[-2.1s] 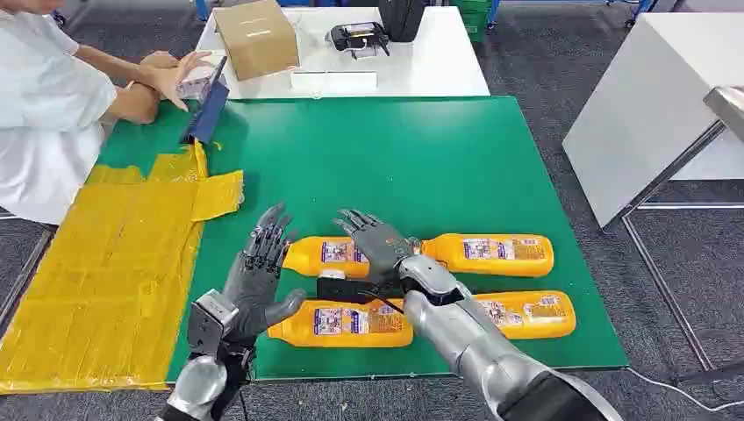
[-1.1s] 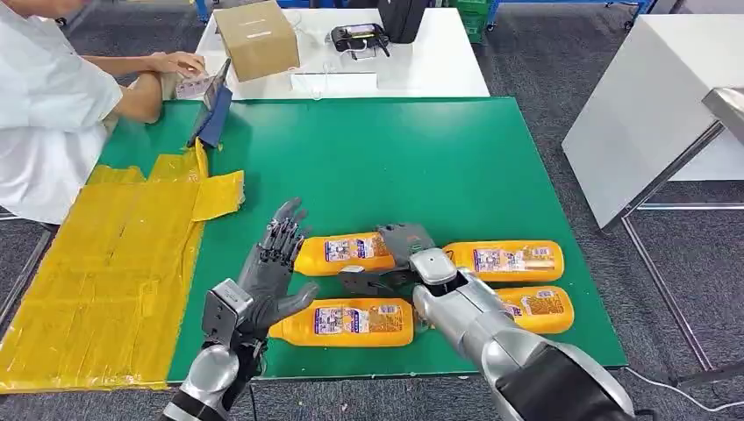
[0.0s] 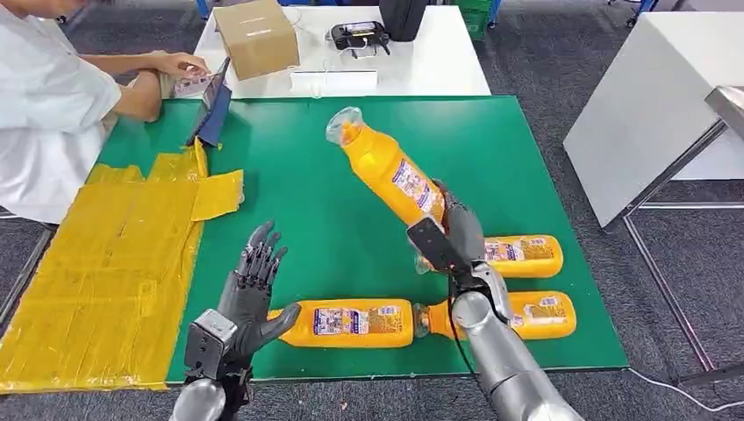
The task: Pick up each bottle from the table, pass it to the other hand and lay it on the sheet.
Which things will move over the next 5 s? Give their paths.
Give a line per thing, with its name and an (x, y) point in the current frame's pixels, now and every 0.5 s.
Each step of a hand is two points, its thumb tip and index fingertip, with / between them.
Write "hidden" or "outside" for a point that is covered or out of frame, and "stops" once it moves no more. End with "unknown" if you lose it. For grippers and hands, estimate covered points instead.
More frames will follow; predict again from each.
orange detergent bottle: (394, 173) (304, 244) (252, 282) (234, 286) (221, 286) (199, 271) (173, 251) (153, 237) (150, 239) stops
left robot hand: (298, 306)/(271, 222) (286, 314)/(247, 239) (278, 324)/(238, 238) (269, 326)/(234, 243) (259, 325)/(228, 263) (227, 303)/(205, 250) (189, 275)/(178, 227) (163, 252)/(156, 206) (184, 246)/(153, 188) (205, 239)/(151, 170) (218, 241)/(150, 162)
right robot hand: (416, 233)/(435, 181) (320, 305)/(341, 246) (287, 333)/(288, 268) (282, 335)/(272, 268) (273, 342)/(264, 270) (307, 318)/(306, 242) (353, 286)/(359, 206) (387, 266)/(398, 184) (374, 294)/(374, 220) (361, 322)/(351, 255) (356, 335)/(341, 276)
human hand on the right: (192, 76)/(209, 70) (186, 80)/(209, 72) (171, 61)/(187, 53) (136, 40)/(148, 30) (95, 26)/(108, 15) (88, 32)/(94, 16) (88, 43)/(85, 21) (95, 54)/(87, 29) (129, 63)/(130, 48) (163, 72)/(172, 67) (186, 76)/(201, 76)

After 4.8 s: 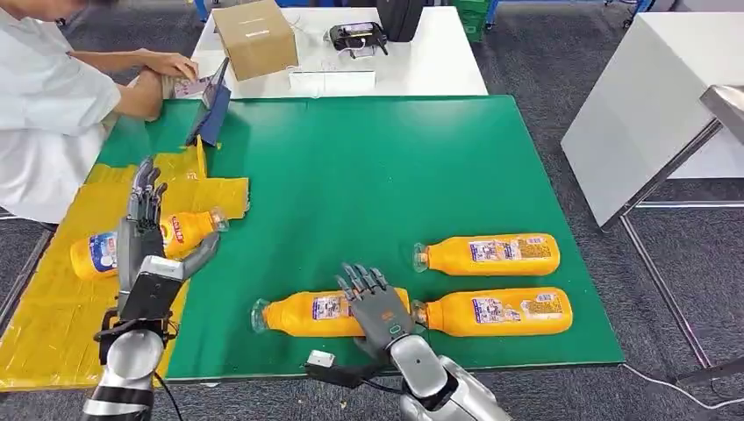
orange detergent bottle: (146, 243) (146, 244) (146, 244) (148, 213) (126, 120) (121, 98) stops
orange detergent bottle: (334, 314) (337, 305) (339, 295) (378, 231) (382, 216) (294, 260) (256, 280) (241, 287) (245, 251) (189, 248) (162, 257)
left robot hand: (217, 235)/(149, 159) (219, 249)/(152, 166) (221, 264)/(156, 173) (272, 297)/(226, 200) (288, 307)/(250, 214) (289, 310)/(259, 212) (289, 313)/(265, 216) (288, 315)/(277, 242) (270, 279)/(248, 215) (215, 268)/(197, 216) (190, 271)/(178, 215)
right robot hand: (353, 338)/(337, 277) (359, 330)/(346, 274) (365, 322)/(355, 272) (385, 275)/(408, 220) (382, 267)/(412, 208) (314, 308)/(326, 242) (289, 327)/(289, 256) (282, 334)/(274, 263) (307, 324)/(318, 240) (369, 289)/(386, 207) (441, 260)/(438, 189)
human hand on the left: (159, 65)/(171, 72) (138, 69)/(148, 78) (116, 72)/(126, 84) (126, 167)/(144, 198) (129, 129)/(151, 138) (87, 73)/(101, 81) (62, 32)/(62, 33) (48, 5)/(36, 0) outside outside (124, 48)/(142, 57)
human hand on the right: (184, 77)/(198, 78) (191, 76)/(207, 73) (198, 74)/(216, 67) (200, 73)/(219, 64) (181, 79)/(197, 74) (178, 80)/(193, 77) (178, 80)/(194, 76) (178, 80)/(194, 76) (177, 82)/(192, 78) (177, 81)/(192, 78) (181, 80)/(198, 77)

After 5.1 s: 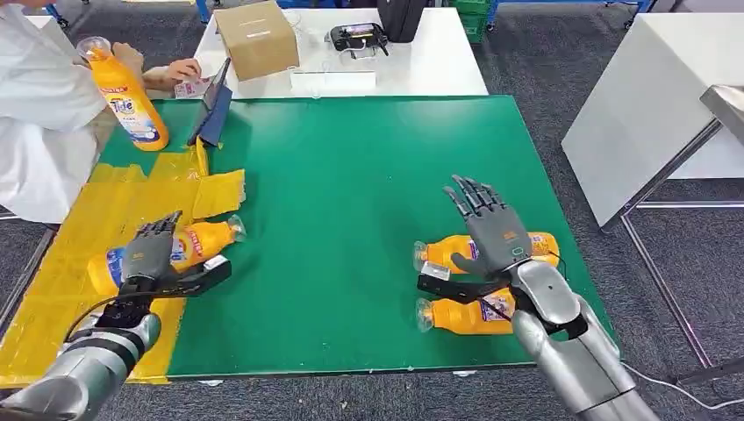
orange detergent bottle: (165, 257) (167, 255) (167, 255) (167, 253) (167, 252) (156, 225) (70, 130) (95, 121) stops
orange detergent bottle: (489, 255) (489, 255) (489, 255) (495, 252) (497, 251) (500, 249) (474, 237) (445, 193) (415, 198) (372, 224) (329, 250)
left robot hand: (193, 271)/(180, 212) (218, 223)/(185, 177) (193, 230)/(167, 158) (187, 229)/(149, 153) (210, 233)/(151, 159) (223, 233)/(164, 156) (246, 259)/(195, 174) (298, 296)/(266, 198) (312, 303)/(283, 204) (319, 298)/(288, 212) (326, 293)/(292, 220)
right robot hand: (453, 257)/(444, 188) (463, 256)/(465, 192) (469, 251)/(473, 197) (479, 263)/(480, 218) (492, 269)/(496, 226) (502, 271)/(506, 229) (481, 264)/(486, 217) (444, 231)/(472, 177) (399, 237)/(445, 194) (369, 262)/(399, 216) (340, 288)/(353, 237)
human hand on the left: (124, 48)/(142, 57) (136, 55)/(151, 64) (144, 62)/(159, 70) (98, 47)/(112, 53) (118, 178)/(119, 211) (122, 197)/(130, 237) (95, 148)/(121, 160) (98, 134)/(124, 145) (76, 93)/(92, 100) (95, 81)/(113, 90) (115, 70)/(133, 80)

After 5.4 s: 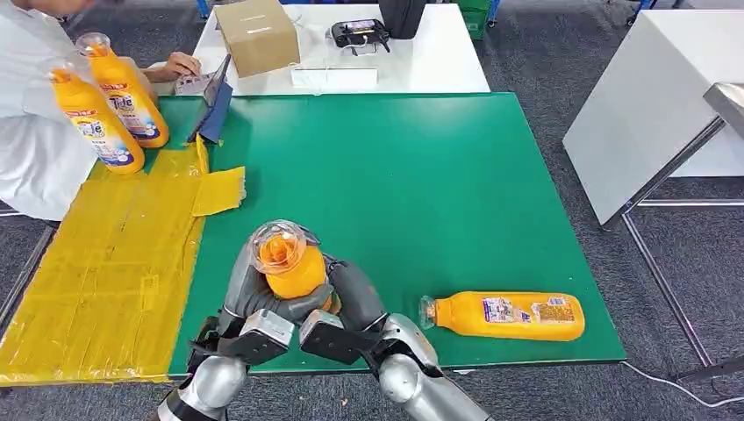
orange detergent bottle: (294, 271) (252, 271) (210, 271) (167, 271) stops
orange detergent bottle: (503, 315) (518, 314) (532, 313) (546, 312) (566, 337) (565, 330) (559, 317) (561, 324) (560, 320) (559, 321) (555, 310)
left robot hand: (331, 290)/(295, 227) (293, 279)/(264, 223) (255, 268)/(232, 219) (217, 257)/(200, 215) (191, 250)/(173, 210) (175, 253)/(157, 207) (167, 264)/(147, 213) (158, 270)/(138, 216) (160, 274)/(142, 221) (167, 273)/(149, 220) (184, 261)/(170, 212)
right robot hand: (316, 308)/(316, 255) (373, 305)/(367, 249) (429, 302)/(417, 242) (486, 299)/(467, 236) (434, 317)/(427, 242) (412, 331)/(409, 250) (452, 354)/(443, 284) (514, 375)/(504, 313) (540, 363)/(541, 298) (555, 354)/(556, 287) (561, 338)/(563, 276)
human hand on the left: (130, 60)/(149, 72) (130, 60)/(149, 72) (130, 60)/(149, 72) (130, 60)/(149, 72) (130, 60)/(149, 72) (130, 60)/(149, 72) (130, 60)/(149, 72) (130, 60)/(149, 72) (127, 62)/(143, 74) (83, 50)/(99, 56) (117, 144)/(127, 164)

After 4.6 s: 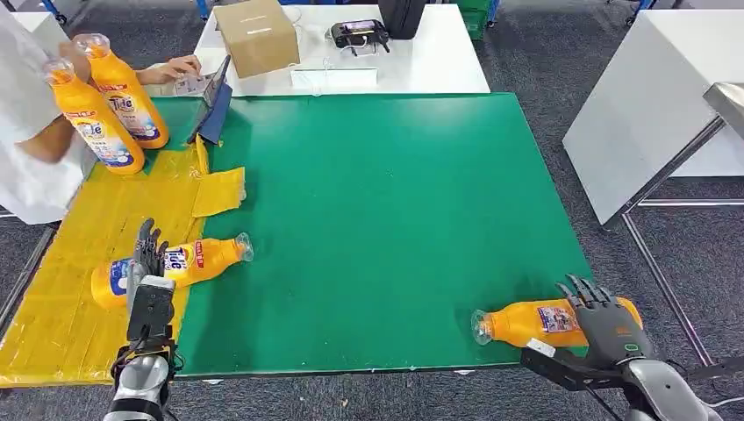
orange detergent bottle: (169, 270) (169, 271) (162, 269) (146, 241) (118, 139) (139, 121) stops
orange detergent bottle: (559, 322) (553, 307) (495, 270) (414, 221) (378, 195) (305, 237) (295, 244) (265, 269) (243, 251) (222, 233) (185, 251)
left robot hand: (169, 272)/(151, 220) (188, 258)/(175, 211) (218, 264)/(216, 213) (252, 280)/(264, 220) (276, 286)/(285, 217) (307, 295)/(276, 226) (314, 301)/(263, 234) (298, 295)/(241, 250) (271, 275)/(230, 228) (244, 255)/(220, 206) (202, 271)/(197, 224)
right robot hand: (558, 352)/(558, 285) (561, 335)/(564, 273) (517, 302)/(515, 241) (439, 259)/(441, 204) (361, 236)/(405, 207) (295, 290)/(331, 248) (299, 288)/(324, 241) (299, 307)/(284, 243) (328, 292)/(342, 217) (358, 277)/(401, 190) (409, 261)/(495, 167)
human hand on the left: (72, 47)/(88, 51) (129, 168)/(137, 192) (156, 226)/(159, 264) (153, 222)/(160, 259) (117, 146)/(147, 155) (123, 127)/(164, 129) (77, 179)/(91, 190) stops

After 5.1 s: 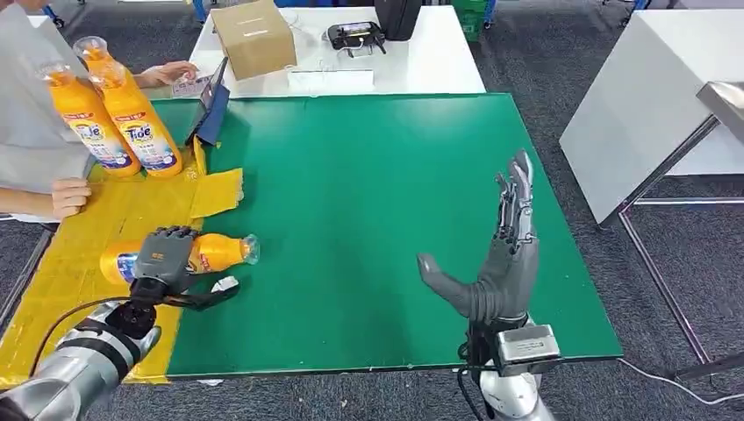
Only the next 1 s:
orange detergent bottle: (177, 257) (181, 263) (189, 293)
left robot hand: (193, 276)/(192, 229) (219, 268)/(192, 213) (206, 257)/(162, 184)
right robot hand: (421, 258)/(515, 163) (422, 263)/(514, 170) (431, 295)/(509, 208)

